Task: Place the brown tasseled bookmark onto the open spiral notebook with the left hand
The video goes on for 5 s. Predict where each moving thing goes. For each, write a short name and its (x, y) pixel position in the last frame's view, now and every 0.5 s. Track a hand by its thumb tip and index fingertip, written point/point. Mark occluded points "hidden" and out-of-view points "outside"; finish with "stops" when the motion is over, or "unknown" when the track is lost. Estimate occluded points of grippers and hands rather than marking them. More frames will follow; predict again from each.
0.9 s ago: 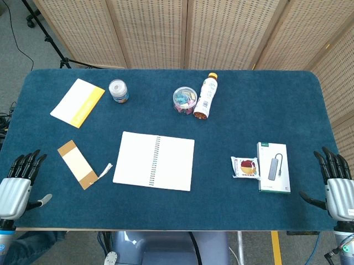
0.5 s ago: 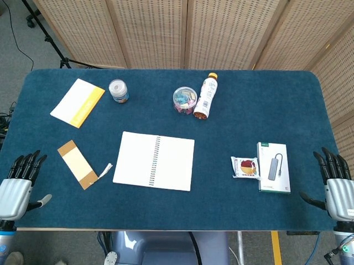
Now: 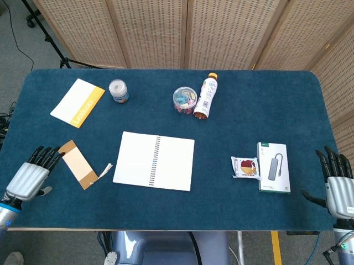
brown tasseled bookmark: (78, 165) (78, 165) (78, 165) (77, 166) (83, 162) (117, 168) (155, 166) (164, 163) (169, 162) (170, 161) (172, 162)
left robot hand: (51, 188)/(65, 153) (66, 177)/(83, 152) (70, 178)/(86, 155) (72, 176)/(84, 160) (79, 171)/(92, 155) (114, 173)/(127, 167) (151, 171)/(166, 167) (160, 169)/(175, 165) (166, 168)/(181, 164) (166, 168)/(181, 163) (167, 169)/(183, 163)
right robot hand: (302, 190)/(316, 151) (304, 188)/(318, 150) (305, 188)/(319, 149) (304, 189)/(319, 150) (306, 188)/(321, 149) (308, 187)/(325, 148) (314, 186)/(333, 147) (319, 185)/(339, 146) (321, 184)/(342, 146) stops

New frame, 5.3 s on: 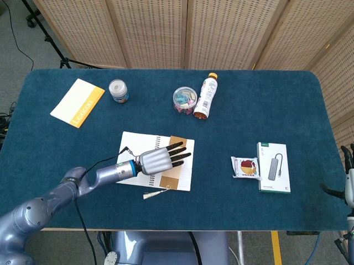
brown tasseled bookmark: (174, 163) (174, 163) (174, 163) (174, 163) (174, 163) (173, 162) (169, 162) (167, 161) stops
left robot hand: (167, 170)/(184, 162) (165, 176)/(188, 165) (163, 181)/(184, 164) (162, 187)/(185, 165) (160, 189)/(186, 163) (159, 190)/(184, 165) (157, 191)/(181, 165) (155, 190)/(179, 164) (153, 190)/(177, 164) stops

